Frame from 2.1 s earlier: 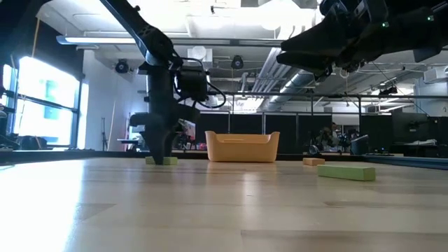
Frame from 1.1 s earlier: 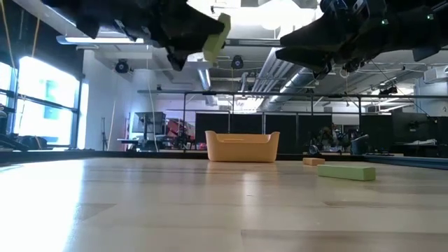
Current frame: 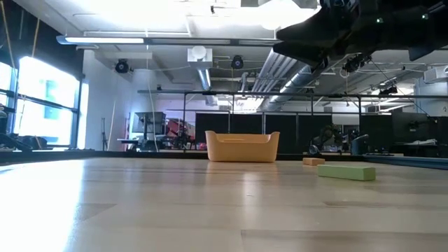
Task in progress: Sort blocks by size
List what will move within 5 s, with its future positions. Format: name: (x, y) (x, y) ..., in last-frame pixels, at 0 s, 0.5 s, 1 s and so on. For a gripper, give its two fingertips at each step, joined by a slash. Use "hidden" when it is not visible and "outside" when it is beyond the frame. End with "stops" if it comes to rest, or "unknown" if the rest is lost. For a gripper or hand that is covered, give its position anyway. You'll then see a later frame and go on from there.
green wooden block: (346, 172) (346, 172) (346, 172) (346, 172) (343, 170) (330, 168) (314, 168) (305, 157) (293, 130) (283, 113) (279, 112)
robot's left gripper: outside outside (106, 35)/(110, 10) (184, 39)/(191, 25) (232, 79)/(243, 68) (235, 87)/(246, 78) (238, 87)/(247, 77) (238, 88)/(247, 77) (236, 94)/(244, 88) (268, 70)/(268, 87) (261, 98)/(261, 121)
robot's right gripper: (276, 36)/(273, 47) (276, 40)/(273, 51) (293, 94)/(287, 100) (330, 113)/(323, 117) (344, 164)/(341, 161) (343, 188)/(338, 182) (321, 174)/(316, 169) (322, 180)/(294, 174) (279, 150)/(275, 151) (280, 116)/(277, 122) (276, 114)/(273, 119)

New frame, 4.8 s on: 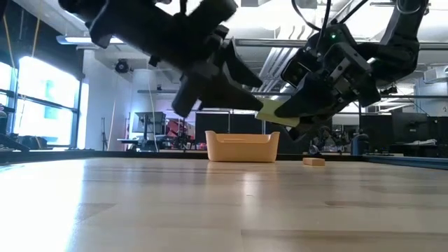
orange wooden block: (314, 162) (314, 162) (314, 162) (314, 162) (314, 162) (314, 162) (314, 162) (314, 162) (314, 162) (310, 162) (301, 163)
robot's left gripper: (263, 84)/(262, 105) (270, 98)/(274, 123) (272, 100)/(276, 118) (277, 99)/(280, 113) (282, 98)/(284, 107) (196, 51)/(196, 53) outside outside (58, 37)/(61, 18) (134, 37)/(146, 29) (172, 55)/(185, 52)
robot's right gripper: (276, 115)/(272, 120) (276, 113)/(273, 118) (278, 112)/(275, 118) (279, 111)/(275, 117) (287, 106)/(281, 114) (287, 119)/(275, 134) (270, 116)/(261, 126) (268, 109)/(258, 119) (272, 95)/(272, 100) (299, 144)/(308, 145) (305, 159)/(318, 157)

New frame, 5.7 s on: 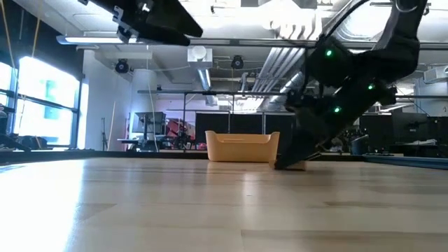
orange wooden block: (288, 165) (293, 103) (298, 42) (303, 32) (293, 49) hidden hidden hidden hidden hidden hidden
robot's left gripper: (191, 43)/(202, 34) outside outside (315, 22)/(313, 38) (309, 34)/(309, 36) (151, 63)/(150, 64) outside outside outside outside (129, 74)/(136, 69)
robot's right gripper: (283, 174)/(286, 174) (290, 21)/(277, 36) (292, 5)/(279, 21) (291, 18)/(280, 33) (301, 4)/(278, 32) outside/(278, 13) outside/(275, 17) outside/(275, 16) outside/(275, 18) (291, 3)/(276, 25) (323, 37)/(310, 59)

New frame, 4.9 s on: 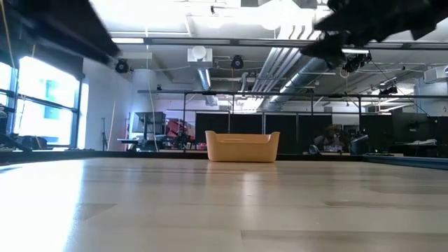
robot's left gripper: (105, 57)/(113, 50) (205, 57)/(207, 48) (155, 56)/(155, 50) (135, 33)/(134, 30) (117, 41)/(116, 38) (118, 57)/(116, 55) (118, 65)/(117, 63) stops
robot's right gripper: (311, 26)/(298, 48) (351, 46)/(329, 66) (361, 30)/(355, 36) (375, 21)/(369, 26) (386, 10)/(378, 15) (355, 64)/(352, 68) stops

